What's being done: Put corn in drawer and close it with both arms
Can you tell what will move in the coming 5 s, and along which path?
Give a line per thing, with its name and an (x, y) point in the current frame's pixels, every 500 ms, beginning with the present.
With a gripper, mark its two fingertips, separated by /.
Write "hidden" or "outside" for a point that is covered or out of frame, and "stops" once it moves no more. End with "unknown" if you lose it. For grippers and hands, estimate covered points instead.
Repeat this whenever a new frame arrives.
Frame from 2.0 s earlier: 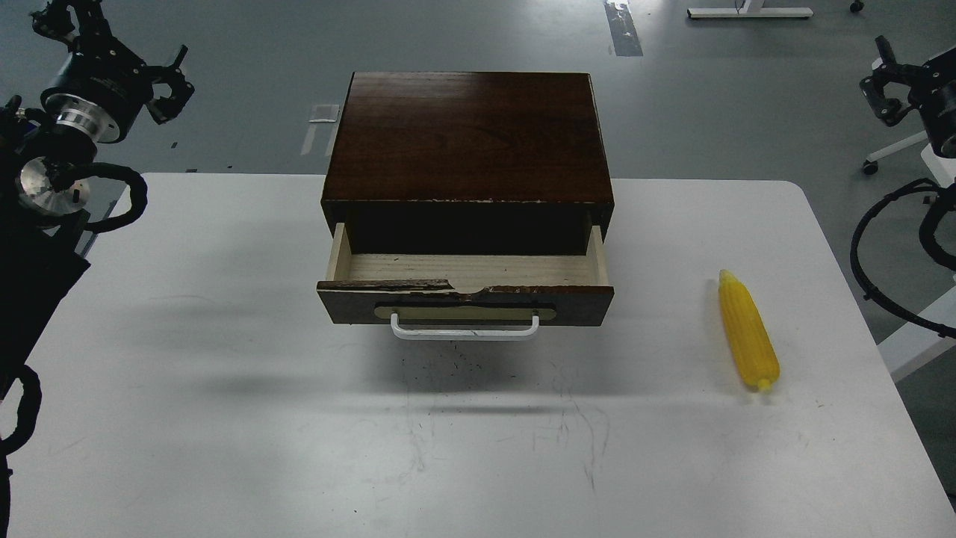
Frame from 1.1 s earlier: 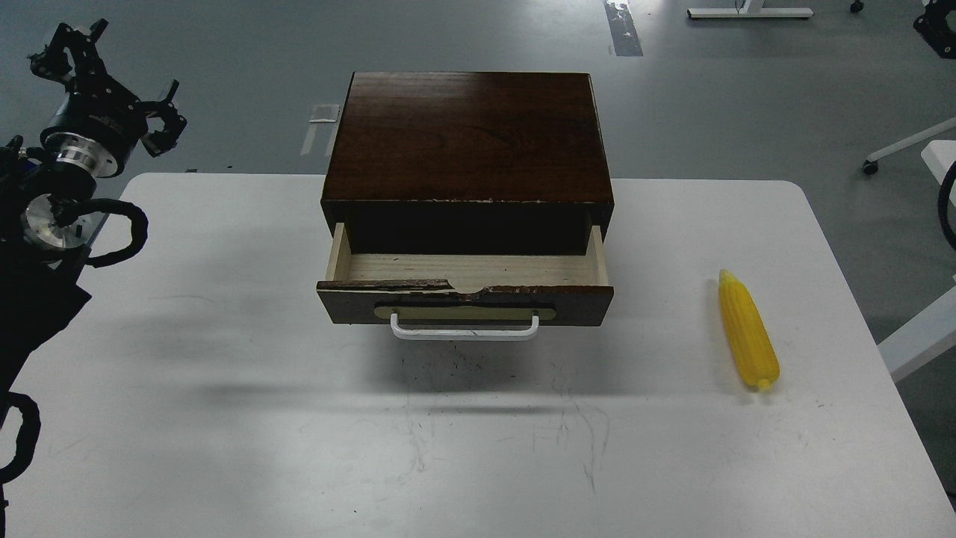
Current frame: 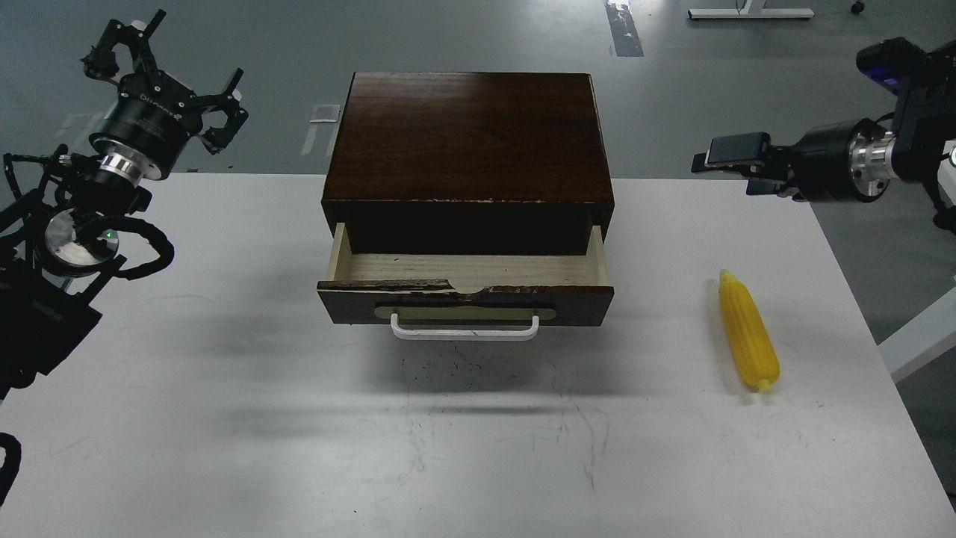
yellow corn cob: (748, 332) (748, 332) (748, 332) (752, 247) (648, 142) (499, 116) (472, 227) (490, 264) (490, 275) stops
robot's left gripper: (153, 14)/(228, 65) (111, 27)/(189, 78) (115, 48)/(190, 97) (106, 50)/(181, 99) (104, 53)/(175, 106) (85, 43)/(155, 101) (69, 36)/(141, 96) (58, 35)/(132, 94) outside/(113, 38) outside/(237, 9) (422, 81)/(413, 85)
robot's right gripper: (696, 161)/(746, 184) (711, 311)/(763, 318) (727, 325)/(771, 330) (737, 309)/(746, 310) (680, 116)/(690, 112) (508, 157)/(511, 146) (503, 254)/(505, 218) (509, 279)/(511, 228) (470, 147)/(511, 79) outside outside

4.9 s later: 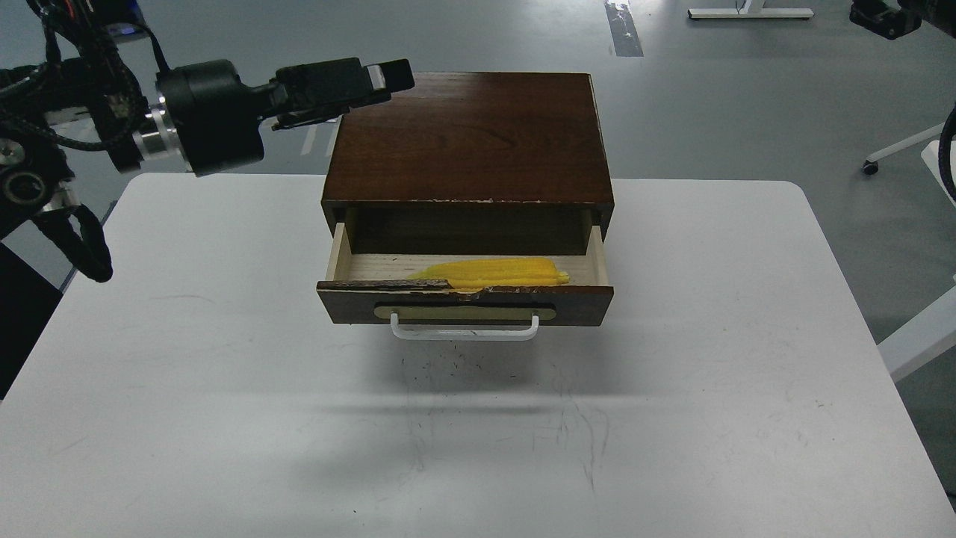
yellow corn cob: (490, 275) (490, 275) (490, 275) (490, 275) (490, 275) (490, 274) (487, 270) (482, 255) (483, 242) (484, 238) hidden
wooden drawer with white handle: (465, 278) (465, 278) (465, 278) (465, 278) (465, 278) (464, 277) (463, 274) (462, 261) (463, 247) (466, 237) (463, 227)
robot's left gripper: (409, 66)/(398, 75) (466, 168)/(466, 168) (496, 268)/(496, 268) (485, 340)/(485, 340) (459, 341)/(459, 341) (459, 343)/(459, 343) (452, 330)/(452, 330) (437, 308)/(437, 308) (423, 289)/(423, 289) (426, 280)/(426, 280) (421, 273)/(421, 273)
robot's right gripper: outside outside/(847, 32) outside/(855, 55) (945, 37)/(866, 91) outside/(888, 97) outside/(887, 97) outside/(889, 87) outside/(897, 77) outside/(902, 65) outside/(908, 64) outside/(923, 63)

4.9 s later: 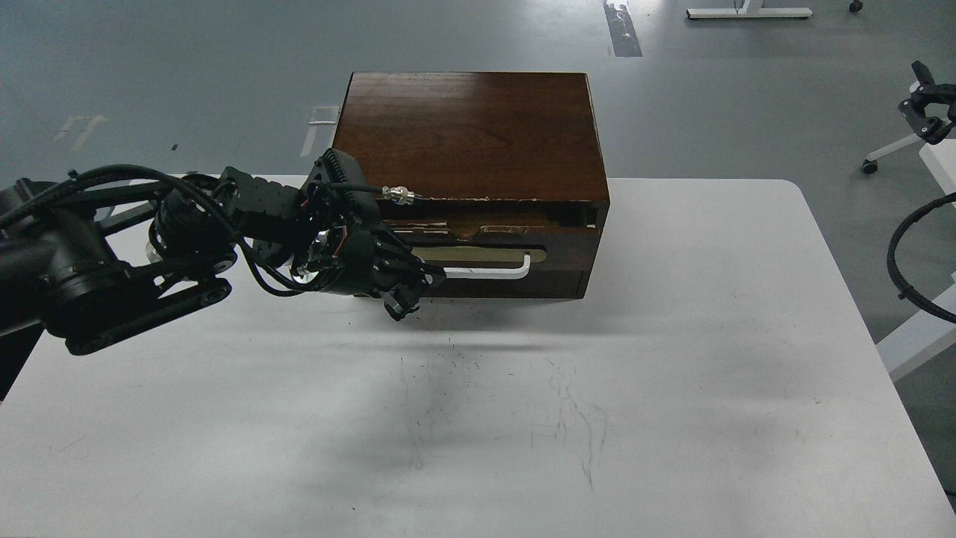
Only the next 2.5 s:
robot's left gripper: (420, 273)/(420, 273) (408, 260)/(408, 260) (444, 255)/(444, 255) (481, 139)/(481, 139) outside (71, 25)/(149, 77)
robot's right gripper: outside/(923, 62) outside/(922, 63) outside/(923, 65) outside/(943, 58) outside outside/(889, 87)

